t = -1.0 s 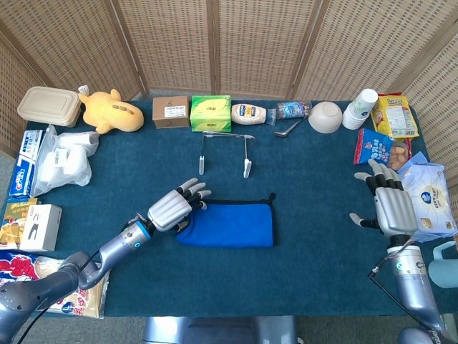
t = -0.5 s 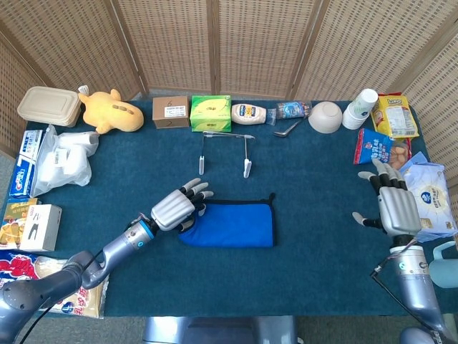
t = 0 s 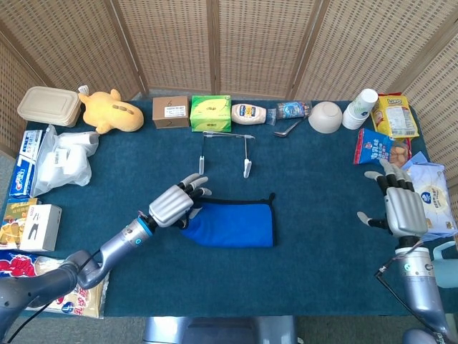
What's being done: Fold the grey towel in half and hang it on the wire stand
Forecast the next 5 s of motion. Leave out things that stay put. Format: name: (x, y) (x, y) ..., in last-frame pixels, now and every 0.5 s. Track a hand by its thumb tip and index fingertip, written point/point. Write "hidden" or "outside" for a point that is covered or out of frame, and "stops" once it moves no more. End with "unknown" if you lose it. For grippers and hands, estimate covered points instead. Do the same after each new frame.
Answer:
blue towel with black trim: (228, 223) (218, 213) (186, 183) (202, 166) (218, 148) (230, 140) (230, 134) (228, 133) (228, 143) (227, 148) (226, 148)
left robot hand: (190, 221)/(190, 217) (183, 206)/(182, 201) (174, 179)/(171, 173) (184, 155)/(181, 149) (203, 134)/(200, 129) (218, 120)/(215, 114) (217, 108)/(213, 103) (216, 106)/(212, 100) (225, 109)/(221, 76) (227, 113)/(221, 61) (208, 129)/(202, 77)
right robot hand: (359, 213)/(366, 174) (361, 214)/(369, 175) (361, 216)/(369, 179) (368, 222)/(377, 185) (375, 225)/(387, 188) (379, 226)/(392, 189) (382, 227)/(396, 189) (384, 228)/(400, 189) (384, 227)/(400, 188) (383, 225)/(399, 186) (380, 222)/(395, 181)

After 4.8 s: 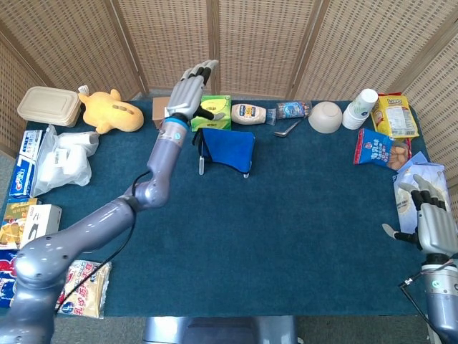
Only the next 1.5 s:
left robot hand: (224, 115)/(217, 62) (181, 152)/(175, 101) (127, 201)/(120, 151) (85, 244)/(79, 199)
right robot hand: (383, 224)/(399, 184) (377, 218)/(390, 178) (372, 215)/(381, 175) (364, 216)/(370, 177)

